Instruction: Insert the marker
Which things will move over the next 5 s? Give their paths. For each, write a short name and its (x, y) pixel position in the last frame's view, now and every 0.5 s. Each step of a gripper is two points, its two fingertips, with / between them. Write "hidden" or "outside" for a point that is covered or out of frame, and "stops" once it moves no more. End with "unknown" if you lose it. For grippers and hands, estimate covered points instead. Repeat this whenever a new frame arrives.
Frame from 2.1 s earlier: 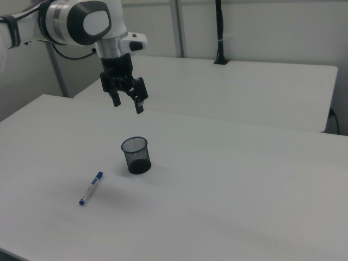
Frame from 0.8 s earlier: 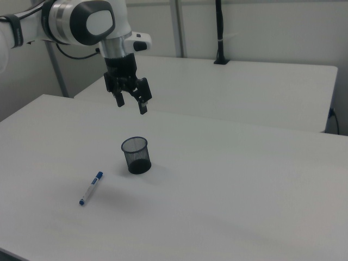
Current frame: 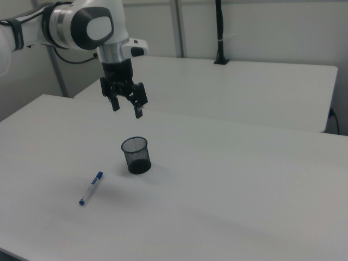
blue and white marker: (91, 188) (91, 188) (91, 188) (91, 188) (91, 188) (91, 188) (91, 188) (90, 188) (89, 188) (88, 188) (99, 160)
gripper: (139, 117)/(118, 110) (130, 124)/(108, 119) (116, 146)/(93, 143) (117, 162)/(95, 159) (109, 172)/(90, 171) (107, 176)/(91, 175) (105, 178)/(92, 177) (100, 180)/(91, 179) (99, 180)/(94, 179) (99, 179)/(94, 179) (102, 166)/(98, 165)

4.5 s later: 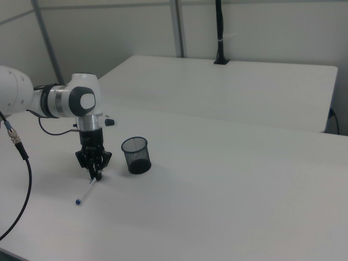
blue and white marker: (88, 188) (99, 159) (110, 130) (127, 117) (144, 105) (146, 100) (152, 93) (153, 92) (138, 104) (137, 119) (138, 134)
gripper: (99, 179)/(94, 179) (102, 164)/(98, 164) (118, 119)/(114, 118) (141, 107)/(137, 106) (155, 92)/(151, 91) (156, 85)/(152, 84) (165, 77)/(160, 75) (156, 80)/(152, 79) (144, 91)/(140, 90) (143, 109)/(139, 108) (148, 120)/(143, 118)

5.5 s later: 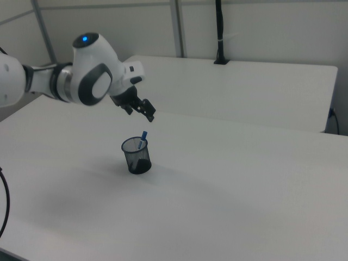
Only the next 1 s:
gripper: (151, 119)/(132, 113) (122, 114)/(101, 107) (123, 118)/(102, 112)

